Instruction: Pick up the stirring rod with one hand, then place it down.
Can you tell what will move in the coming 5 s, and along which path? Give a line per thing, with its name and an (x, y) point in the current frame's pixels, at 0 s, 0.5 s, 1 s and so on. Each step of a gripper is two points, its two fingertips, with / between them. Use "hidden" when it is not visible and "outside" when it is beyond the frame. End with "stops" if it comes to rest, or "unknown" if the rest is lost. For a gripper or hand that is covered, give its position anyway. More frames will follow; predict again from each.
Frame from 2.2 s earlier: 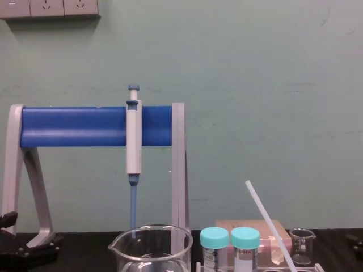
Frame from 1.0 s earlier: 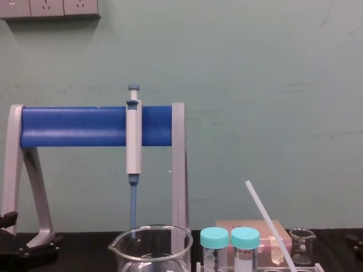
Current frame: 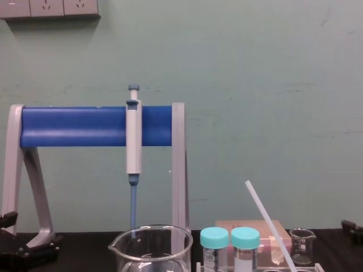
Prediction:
white plastic stirring rod: (284, 252) (284, 252) (284, 252) (284, 252) (284, 252) (284, 252) (285, 251) (287, 250) (290, 245) (294, 219) (298, 169)
right black gripper: (344, 227)/(362, 214) (309, 208)/(345, 192) (271, 208)/(305, 194) (249, 212)/(283, 200) (242, 214)/(276, 202) (243, 213)/(273, 203) (251, 210)/(268, 205) (259, 207)/(267, 205) (263, 201)/(270, 198) (276, 170)/(285, 168) (284, 120)/(294, 120)

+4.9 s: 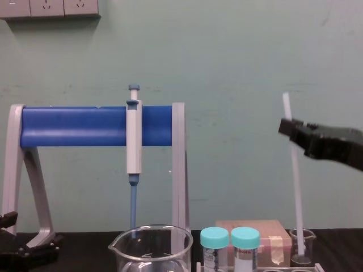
white plastic stirring rod: (295, 175) (309, 147) (321, 159) (320, 171) (319, 170) (319, 168) (319, 167) (318, 168) (309, 171) (297, 176) (291, 192)
right black gripper: (281, 126)/(291, 125) (296, 98)/(306, 97) (305, 110)/(315, 109) (302, 122)/(312, 120) (301, 121)/(311, 119) (301, 120)/(311, 118) (301, 119)/(311, 117) (300, 119)/(310, 117) (292, 123)/(302, 121) (280, 129)/(290, 127) (274, 145)/(283, 143)

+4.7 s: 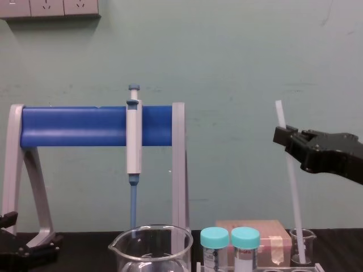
white plastic stirring rod: (292, 182) (290, 199) (288, 218) (291, 237) (293, 243) (292, 246) (286, 250) stops
right black gripper: (276, 134)/(285, 132) (273, 152)/(282, 150) (271, 171)/(280, 169) (272, 190)/(281, 188) (274, 197)/(282, 194) (270, 198)/(284, 194) (261, 200)/(288, 191) (272, 204)/(309, 195) (297, 212)/(340, 203) (307, 213)/(352, 205) (307, 211)/(351, 203)

